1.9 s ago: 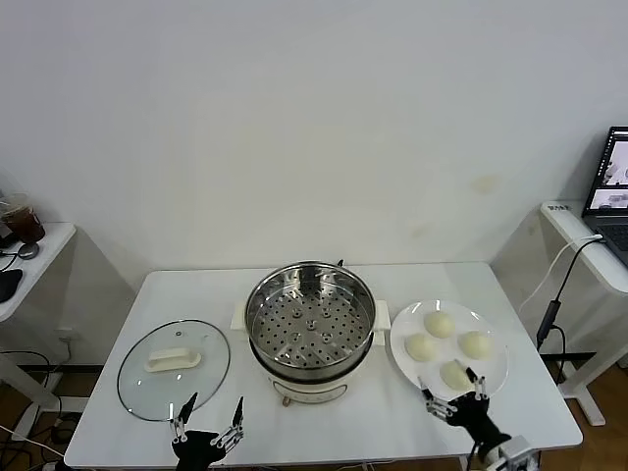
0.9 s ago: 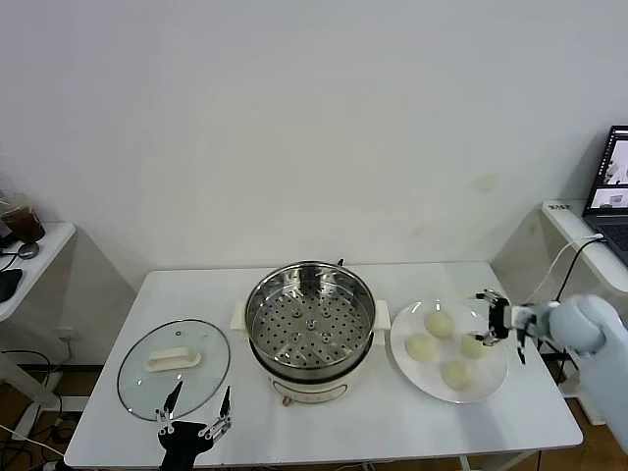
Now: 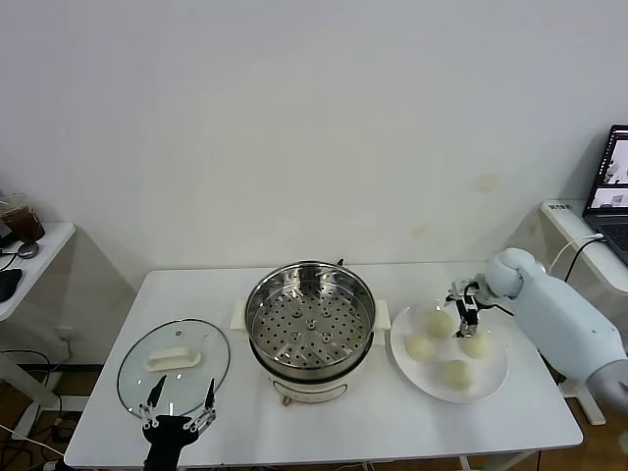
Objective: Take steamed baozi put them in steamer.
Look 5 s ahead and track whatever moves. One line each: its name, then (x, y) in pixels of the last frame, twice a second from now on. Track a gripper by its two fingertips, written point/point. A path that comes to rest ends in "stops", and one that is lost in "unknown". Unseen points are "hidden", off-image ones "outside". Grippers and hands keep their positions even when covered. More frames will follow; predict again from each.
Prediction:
white steamed baozi: (439, 324) (439, 324) (439, 324) (442, 317) (406, 261) (335, 267) (310, 285) (305, 292) stops
robot's left gripper: (163, 374)/(210, 377) (158, 371)/(205, 374) (157, 371)/(205, 374) (160, 367)/(208, 371) (157, 362)/(204, 366) (146, 360)/(194, 364) (142, 359)/(190, 362) (141, 358)/(189, 360) (138, 353)/(187, 356) (135, 347)/(184, 351) (134, 348)/(183, 353)
robot's right gripper: (445, 308)/(453, 339) (436, 310)/(445, 340) (438, 317)/(444, 337) (438, 309)/(444, 327) (400, 249)/(407, 269) (317, 261)/(333, 279) (298, 287)/(319, 295) (289, 290)/(320, 296) (291, 269)/(325, 285) (382, 265)/(401, 299) (429, 301)/(443, 336)

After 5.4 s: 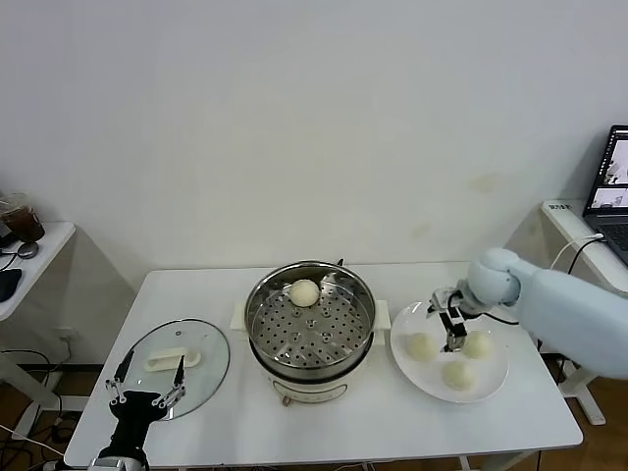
white steamed baozi: (420, 346) (420, 346) (421, 344) (432, 323) (397, 277) (341, 286) (283, 310) (276, 320) stops
robot's left gripper: (131, 349)/(180, 354) (127, 350)/(177, 354) (126, 349)/(176, 353) (131, 343)/(181, 348) (134, 336)/(182, 341) (123, 334)/(173, 339) (122, 334)/(172, 338) (119, 332)/(170, 336) (125, 329)/(175, 334) (130, 333)/(180, 338) (128, 336)/(178, 341)
robot's right gripper: (427, 323)/(440, 357) (415, 331)/(427, 364) (414, 340)/(422, 360) (428, 320)/(435, 340) (393, 263)/(399, 285) (314, 279)/(319, 302) (282, 303)/(285, 326) (272, 303)/(276, 339) (335, 281)/(347, 317) (439, 311)/(457, 348) (467, 351)/(484, 388)

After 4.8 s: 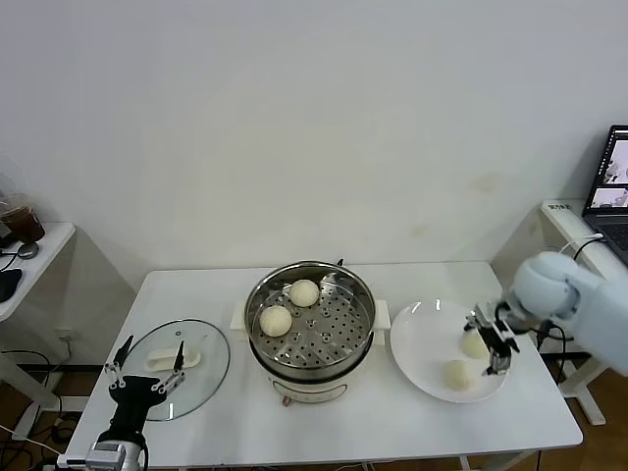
white steamed baozi: (456, 374) (456, 374) (456, 374) (458, 362) (459, 350) (412, 288) (330, 304) (307, 338) (309, 346) stops
robot's left gripper: (130, 334)/(180, 340) (125, 337)/(174, 342) (122, 337)/(172, 342) (121, 337)/(171, 342) (121, 333)/(171, 338) (121, 330)/(171, 335) (115, 331)/(166, 335) (110, 332)/(161, 335) (111, 333)/(162, 336) (110, 330)/(162, 333) (120, 327)/(171, 332)
robot's right gripper: (465, 342)/(482, 379) (463, 356)/(478, 392) (451, 357)/(464, 391) (452, 366)/(460, 387) (457, 347)/(465, 367) (405, 272)/(416, 292) (316, 303)/(336, 318) (297, 339)/(321, 344) (296, 350)/(329, 352) (303, 306)/(343, 317) (403, 270)/(427, 301)

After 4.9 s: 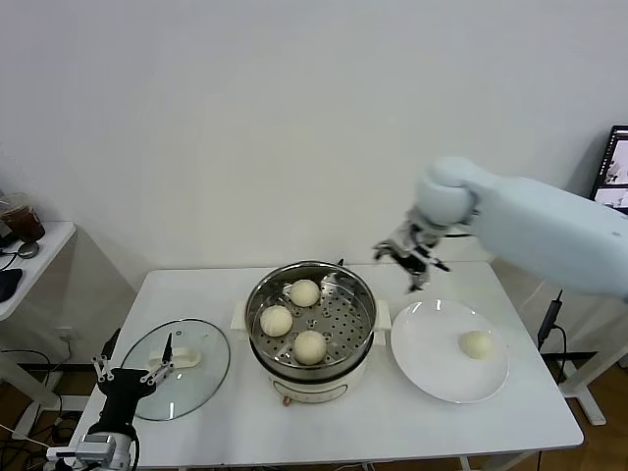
white steamed baozi: (475, 343) (475, 343) (475, 343) (475, 343) (469, 328) (463, 309) (398, 273) (340, 292) (330, 300) (331, 305) (332, 311)
robot's left gripper: (117, 327)/(168, 332) (128, 330)/(177, 335) (122, 334)/(172, 339) (120, 334)/(170, 339) (120, 334)/(169, 339) (123, 329)/(173, 334) (132, 324)/(180, 330) (122, 322)/(172, 328) stops
robot's right gripper: (379, 269)/(407, 297) (469, 300)/(485, 334) (491, 325)/(504, 359) (475, 330)/(487, 362) (473, 337)/(480, 357) (468, 314)/(474, 332) (388, 262)/(393, 282) (332, 284)/(337, 304) (329, 304)/(334, 324) (331, 303)/(337, 328) (332, 288)/(340, 323)

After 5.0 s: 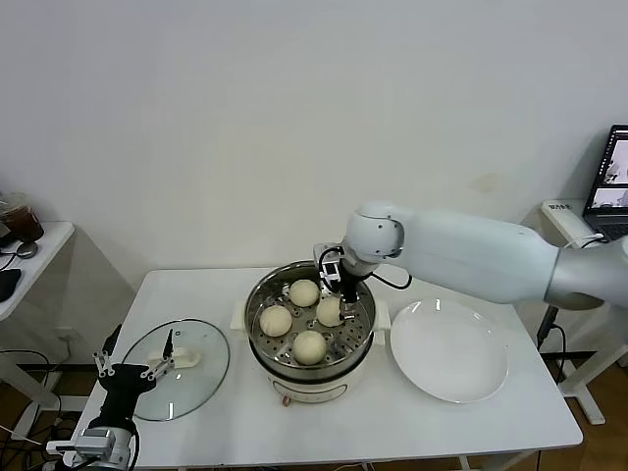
glass lid with cream handle: (174, 370) (174, 370) (174, 370) (174, 370) (174, 370) (174, 370) (174, 370) (174, 370) (166, 367) (158, 355) (170, 320)
robot's left gripper: (118, 323)/(168, 327) (120, 325)/(170, 329) (125, 332)/(175, 335) (109, 342)/(160, 350) (135, 350)/(161, 372) (169, 350)/(176, 374) (170, 328)/(173, 352) (166, 322)/(169, 342) (164, 332)/(166, 338) (146, 317)/(147, 320) (142, 273)/(144, 277)
robot's right gripper: (332, 288)/(340, 323) (330, 271)/(329, 310) (357, 252)/(338, 288) (427, 250)/(389, 274) (508, 325)/(465, 330) (497, 366)/(456, 369) (489, 377)/(448, 380) (484, 379)/(444, 383) (479, 379)/(439, 383) (472, 378)/(431, 384) (459, 379)/(419, 387)

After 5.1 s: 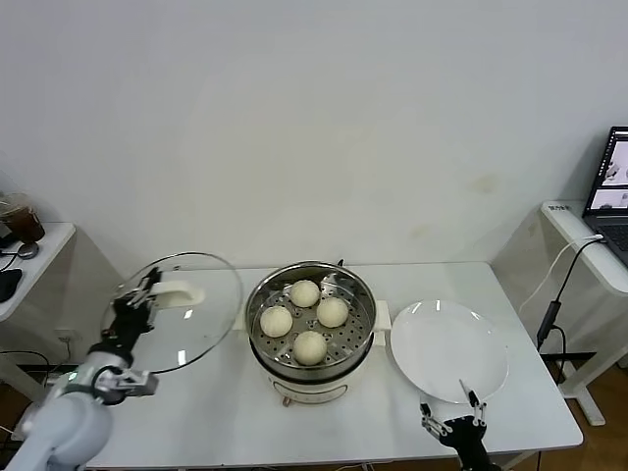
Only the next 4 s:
glass lid with cream handle: (173, 313) (256, 303) (295, 307) (305, 312) stops
robot's left gripper: (155, 267)/(157, 270) (243, 256)/(245, 260) (290, 259)/(291, 263) (300, 264)/(301, 268) (304, 269)/(304, 272) (306, 269)/(306, 273) (304, 272)/(305, 276) (298, 267)/(303, 285) (267, 288)/(298, 317)
robot's right gripper: (456, 379)/(417, 388) (443, 378)/(404, 388) (435, 379)/(397, 390) (434, 379)/(396, 390) (432, 380)/(394, 391) stops

